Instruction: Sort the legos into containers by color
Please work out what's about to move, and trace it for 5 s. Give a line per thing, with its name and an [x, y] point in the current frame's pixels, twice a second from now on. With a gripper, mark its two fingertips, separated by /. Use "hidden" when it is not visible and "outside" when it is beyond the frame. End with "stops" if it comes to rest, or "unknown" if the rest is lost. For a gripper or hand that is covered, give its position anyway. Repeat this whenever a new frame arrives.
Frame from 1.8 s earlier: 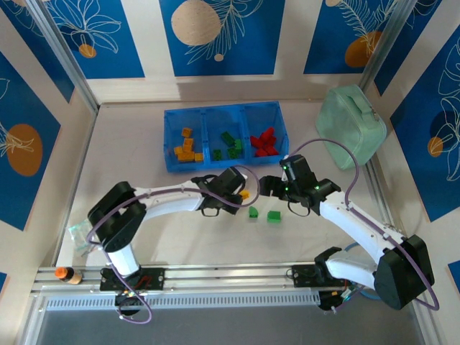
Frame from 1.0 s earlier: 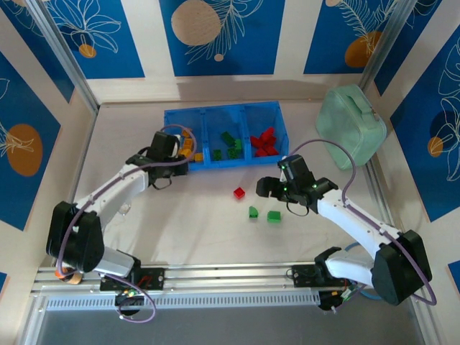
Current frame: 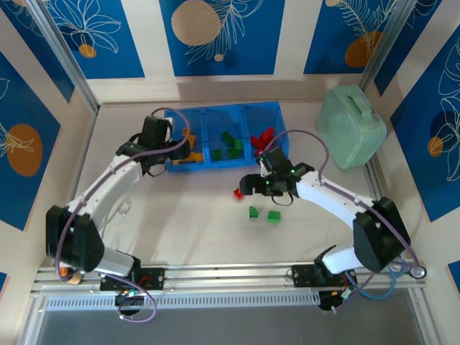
red lego brick: [239, 193] [239, 193] hidden hidden hidden hidden [267, 147] stops
robot's left gripper: [168, 150]/[186, 148] [172, 181]/[190, 181] [171, 185]/[189, 184] [175, 187]/[194, 188] [187, 191]/[205, 194] [205, 194]/[222, 201] [238, 201]/[253, 211] [244, 208]/[259, 219] [250, 209]/[259, 216] [247, 203]/[255, 208] [222, 157]/[231, 159]
robot's right gripper: [245, 189]/[265, 189] [234, 193]/[250, 189] [239, 196]/[246, 193] [251, 176]/[257, 175] [267, 147]/[273, 147] [262, 148]/[281, 147] [273, 163]/[293, 164] [277, 176]/[297, 179] [280, 175]/[300, 179] [282, 178]/[302, 182] [280, 183]/[300, 187]

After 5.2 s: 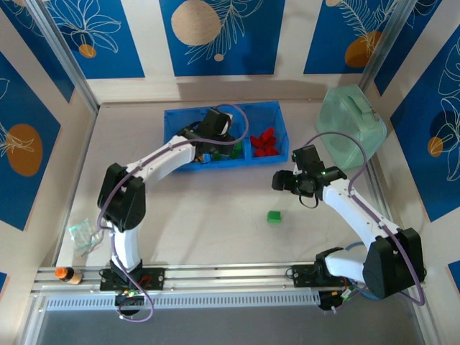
wide green lego brick: [274, 216] [274, 216] [274, 216] [274, 216] hidden hidden [225, 147] stops
robot's left gripper: [221, 142]/[229, 145] [215, 136]/[230, 140] [207, 133]/[225, 137] [192, 157]/[210, 160] [179, 177]/[197, 180] [172, 197]/[189, 198] [166, 203]/[184, 203] [159, 202]/[178, 202] [148, 193]/[171, 193] [131, 182]/[161, 181] [124, 184]/[154, 183]
robot's right gripper: [278, 184]/[297, 187] [269, 198]/[290, 199] [268, 210]/[288, 211] [265, 219]/[283, 219] [262, 210]/[272, 209] [240, 168]/[250, 167] [227, 145]/[238, 143] [226, 144]/[245, 141] [250, 136]/[272, 133] [269, 152]/[297, 147] [293, 173]/[320, 173]

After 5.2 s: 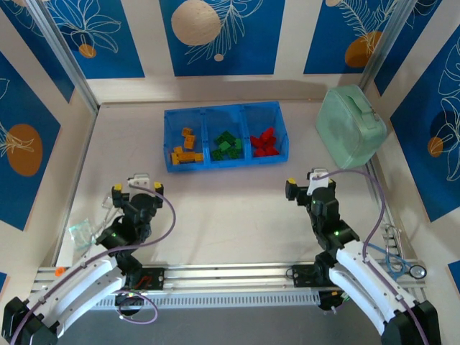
robot's left gripper: [123, 185]/[152, 184] [117, 190]/[146, 188] [111, 197]/[141, 192] [113, 196]/[143, 191] [116, 193]/[145, 188] [113, 191]/[142, 186] [116, 188]/[144, 183] [119, 185]/[146, 181] [124, 174]/[151, 171] [134, 171]/[160, 172] [138, 164]/[163, 167]
robot's right gripper: [294, 179]/[321, 179] [293, 185]/[320, 183] [294, 189]/[323, 187] [301, 187]/[328, 188] [301, 183]/[328, 184] [297, 184]/[323, 184] [295, 176]/[321, 177] [295, 168]/[320, 169] [297, 164]/[322, 165] [289, 167]/[314, 166] [299, 155]/[324, 157]

